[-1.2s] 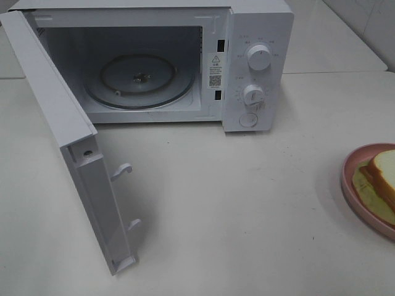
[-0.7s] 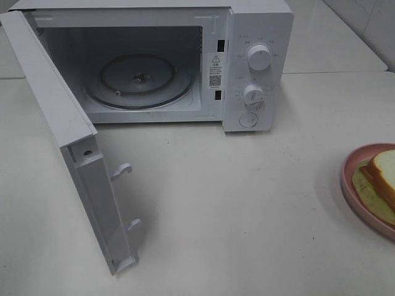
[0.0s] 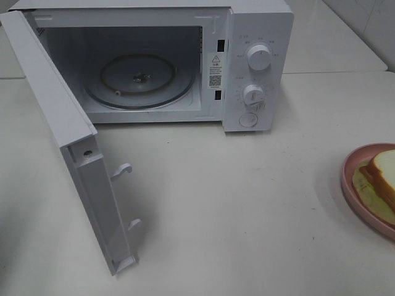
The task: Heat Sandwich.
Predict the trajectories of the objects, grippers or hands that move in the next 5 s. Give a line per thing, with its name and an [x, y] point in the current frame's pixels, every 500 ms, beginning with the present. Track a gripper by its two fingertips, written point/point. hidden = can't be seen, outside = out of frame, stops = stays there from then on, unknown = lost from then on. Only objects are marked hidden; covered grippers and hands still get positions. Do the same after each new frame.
white microwave door: [65, 137] [65, 137] [65, 137] [75, 131] [116, 102] [125, 83] [125, 78] [124, 76] stops
black robot gripper: outside outside outside [40, 127]/[28, 94] [85, 119]/[73, 87] [132, 108]/[120, 79] [172, 93]/[157, 67] [197, 84]/[179, 61] [215, 83]/[197, 62] [211, 115]/[194, 96] [183, 160]/[181, 137]

